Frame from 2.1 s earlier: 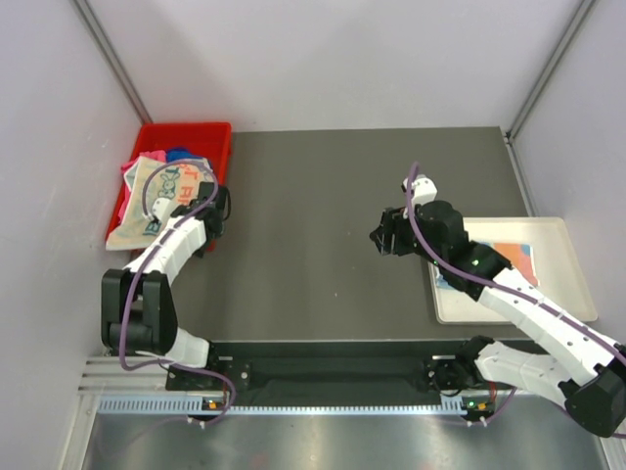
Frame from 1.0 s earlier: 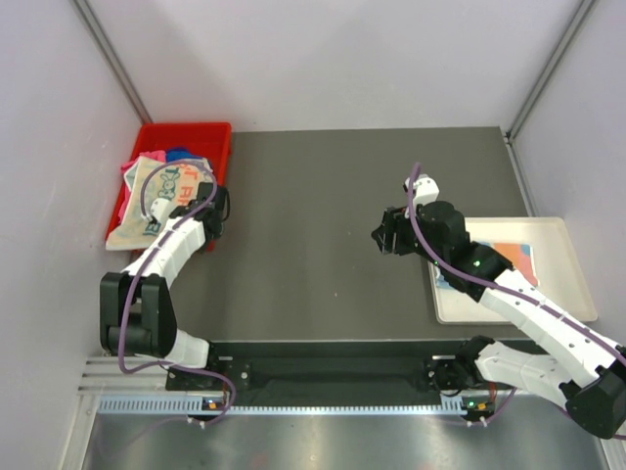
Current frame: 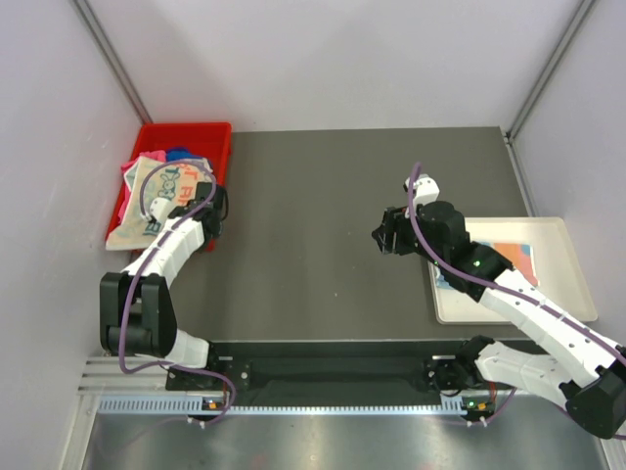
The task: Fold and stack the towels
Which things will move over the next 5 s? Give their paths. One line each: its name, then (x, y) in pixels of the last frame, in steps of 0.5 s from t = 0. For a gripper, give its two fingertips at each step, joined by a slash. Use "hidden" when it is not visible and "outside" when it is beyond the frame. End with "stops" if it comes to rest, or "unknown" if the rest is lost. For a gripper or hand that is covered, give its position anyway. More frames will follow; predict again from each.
cream rabbit-print towel: (159, 203) (159, 203) (161, 200) (208, 191) (289, 203) (335, 237) (352, 269) (358, 291) stops
robot's left gripper: (192, 245)/(194, 239) (194, 239)/(194, 239) (201, 213)/(201, 213) (264, 162)/(264, 162) (356, 153)/(356, 153) (395, 234)/(395, 234) (381, 342)/(381, 342) (325, 254)/(340, 254) (280, 238)/(298, 233) (293, 224)/(308, 220) (292, 227)/(302, 225)
robot's right gripper: (374, 232)/(393, 228) (374, 232)/(393, 228) (374, 232)/(393, 228) (375, 227)/(395, 223) (397, 208)/(419, 207) (420, 201)/(442, 203) (389, 214)/(409, 214) (373, 221)/(391, 220) (374, 226)/(389, 226) stops

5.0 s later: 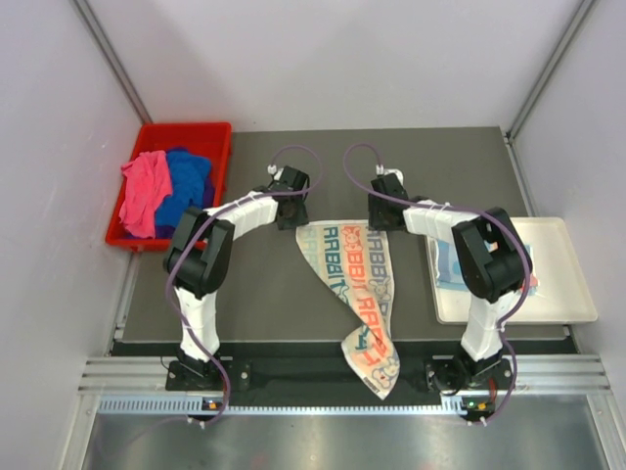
cream rabbit-print towel: (358, 291) (358, 291) (356, 282) (353, 273) (348, 249) (343, 240) (340, 219) (335, 213) (330, 215) (333, 209) (333, 223)
robot's left gripper: (292, 227)/(302, 225) (299, 225)/(299, 225) (299, 223)/(299, 223) (294, 198)/(294, 198) (278, 171)/(278, 171) (270, 160)/(270, 160) (278, 138)/(278, 138) (256, 147)/(256, 147) (264, 130)/(264, 130) (284, 119)/(284, 119) (289, 147)/(289, 147)
robot's right gripper: (374, 225)/(386, 224) (375, 222)/(381, 221) (379, 222)/(379, 222) (380, 197)/(381, 197) (388, 159)/(388, 159) (394, 152)/(394, 152) (392, 137)/(392, 137) (400, 141)/(401, 141) (385, 131)/(385, 130) (380, 122)/(380, 122) (375, 143)/(375, 143)

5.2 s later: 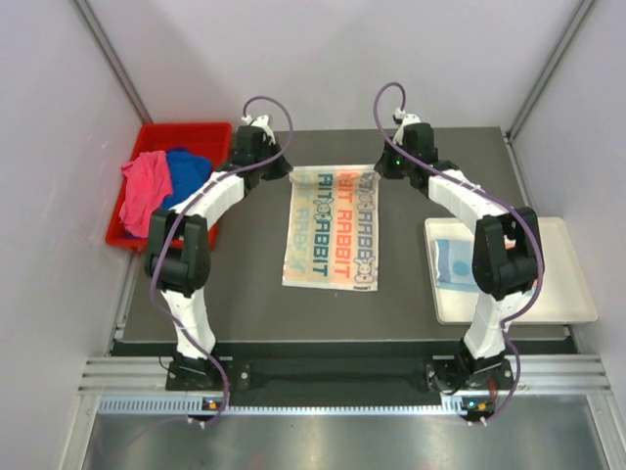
cream rabbit-print towel: (333, 228) (332, 238) (332, 246) (332, 247) (332, 248) (332, 248) (332, 248) (332, 248) (331, 249) (330, 252) (328, 254)
robot's left gripper: (289, 168)/(289, 168) (285, 201)/(285, 201) (285, 227)/(285, 227) (284, 238)/(284, 238) (285, 258)/(285, 258) (281, 267)/(286, 266) (280, 257)/(284, 256) (282, 280)/(285, 280) (282, 280)/(285, 279) (279, 283)/(280, 283) (270, 279)/(278, 277)
robot's right gripper: (377, 167)/(377, 167) (376, 198)/(376, 198) (373, 231)/(374, 231) (374, 239)/(374, 239) (372, 256)/(372, 256) (367, 264)/(377, 263) (371, 265)/(380, 264) (372, 283)/(378, 282) (375, 286)/(376, 286) (376, 290)/(377, 290) (375, 282)/(383, 280)

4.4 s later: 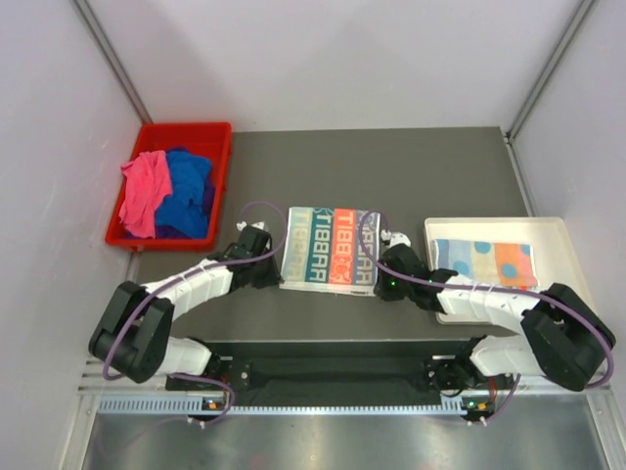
robot's left gripper: (279, 282)/(281, 282) (269, 288)/(277, 285) (302, 222)/(302, 222) (306, 215)/(306, 215) (297, 216)/(297, 216) (293, 215)/(293, 215) (289, 214)/(292, 214) (278, 206)/(290, 204) (277, 216)/(289, 215) (276, 217)/(288, 216) (280, 216)/(287, 215)
robot's right gripper: (375, 290)/(376, 290) (377, 290)/(386, 288) (335, 225)/(335, 225) (317, 222)/(317, 222) (319, 218)/(319, 218) (345, 216)/(345, 216) (368, 215)/(368, 215) (376, 210)/(380, 211) (362, 211)/(370, 212) (365, 215)/(374, 215) (366, 215)/(371, 214)

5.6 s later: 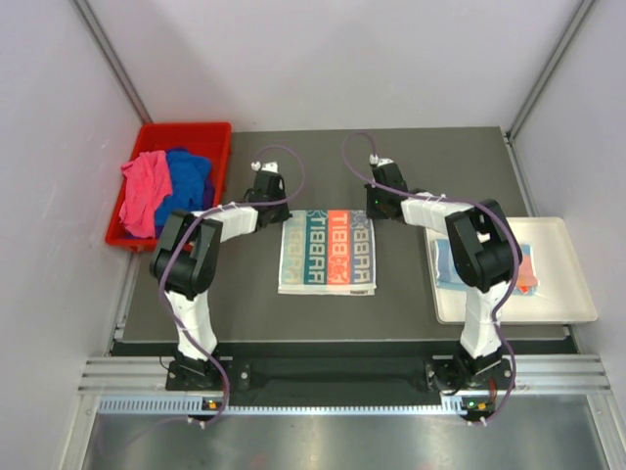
cream rabbit-print towel: (328, 253) (327, 239) (327, 243) (326, 252) (326, 254) stops
robot's left gripper: (286, 214)/(286, 214) (286, 195)/(286, 195) (282, 209)/(282, 209) (276, 233)/(276, 233) (276, 248)/(276, 248) (275, 257)/(280, 255) (272, 253)/(276, 252) (295, 252)/(296, 252) (290, 270)/(291, 270) (287, 270)/(288, 270) (312, 245)/(315, 244)
robot's right gripper: (368, 213)/(368, 213) (368, 195)/(368, 195) (372, 211)/(372, 211) (371, 232)/(371, 232) (371, 245)/(371, 245) (370, 256)/(375, 255) (367, 249)/(373, 248) (355, 253)/(361, 253) (361, 270)/(366, 270) (367, 276)/(372, 275) (385, 249)/(399, 248)

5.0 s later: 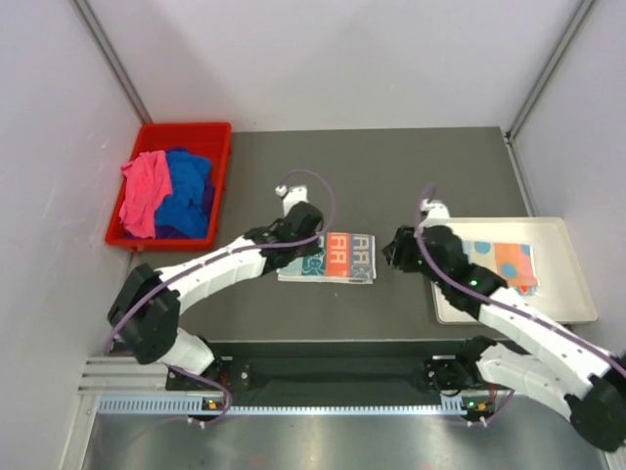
cream rabbit-print towel: (327, 258) (327, 258) (327, 258) (327, 258) (343, 258) (372, 259) (413, 256) (445, 254) (459, 254) (466, 254) (469, 254)
robot's left gripper: (312, 244)/(316, 244) (352, 254)/(370, 253) (355, 259)/(375, 259) (354, 259)/(371, 259) (358, 260)/(358, 260) (404, 264)/(404, 264) (453, 249)/(453, 249) (476, 250)/(476, 250) (498, 244)/(498, 244) (504, 242)/(504, 242) (505, 243)/(505, 243)
robot's right gripper: (385, 248)/(399, 248) (440, 225)/(462, 227) (450, 234)/(473, 234) (450, 236)/(473, 237) (453, 236)/(476, 236) (464, 233)/(488, 232) (470, 232)/(495, 231) (479, 231)/(504, 230) (485, 231)/(510, 230) stops

